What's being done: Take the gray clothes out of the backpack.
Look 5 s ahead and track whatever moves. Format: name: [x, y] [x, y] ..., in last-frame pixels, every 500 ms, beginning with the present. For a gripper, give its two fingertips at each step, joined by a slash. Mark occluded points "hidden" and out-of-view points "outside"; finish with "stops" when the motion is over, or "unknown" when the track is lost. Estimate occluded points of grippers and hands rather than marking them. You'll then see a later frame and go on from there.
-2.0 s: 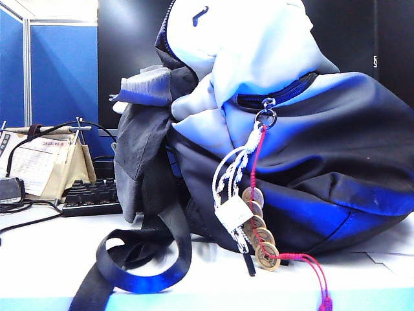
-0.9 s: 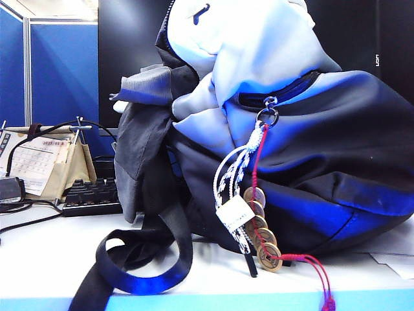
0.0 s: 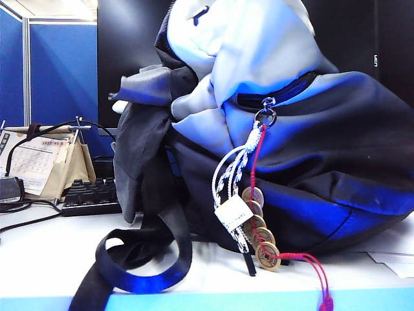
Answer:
gray clothes: [158, 123] [156, 125] [156, 123] [162, 117] [173, 109] [171, 113] [133, 99] [64, 64] [37, 98] [63, 179] [63, 178]
black and white backpack: [275, 144] [274, 146] [275, 145] [283, 143] [295, 144] [294, 144] [289, 146] [282, 150] [276, 155] [274, 158] [273, 159]
robot's left gripper: outside outside outside [129, 0]/outside [203, 35]/[222, 0] [227, 29]/[270, 6] [236, 18]/[240, 17] outside outside [70, 32]/[86, 36] [106, 39]/[120, 35]
robot's right gripper: outside outside/[269, 5] [245, 8]/[261, 15] outside outside outside outside [283, 11]/[284, 12] [251, 0]/[294, 17] outside [261, 53]/[268, 54]

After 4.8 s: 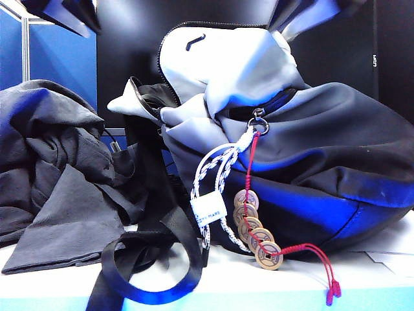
robot's left gripper: [96, 37]/[111, 35] [107, 38]/[122, 33] outside outside outside outside outside outside outside outside outside
robot's right gripper: [274, 25]/[293, 31] [226, 16]/[227, 16] outside outside outside outside [410, 41]/[411, 42] [413, 65]/[413, 66] stops

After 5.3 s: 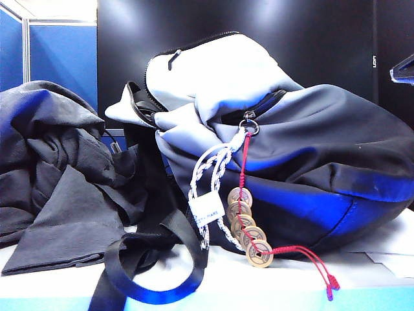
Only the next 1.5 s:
robot's right gripper: [413, 65]/[413, 65] outside outside outside

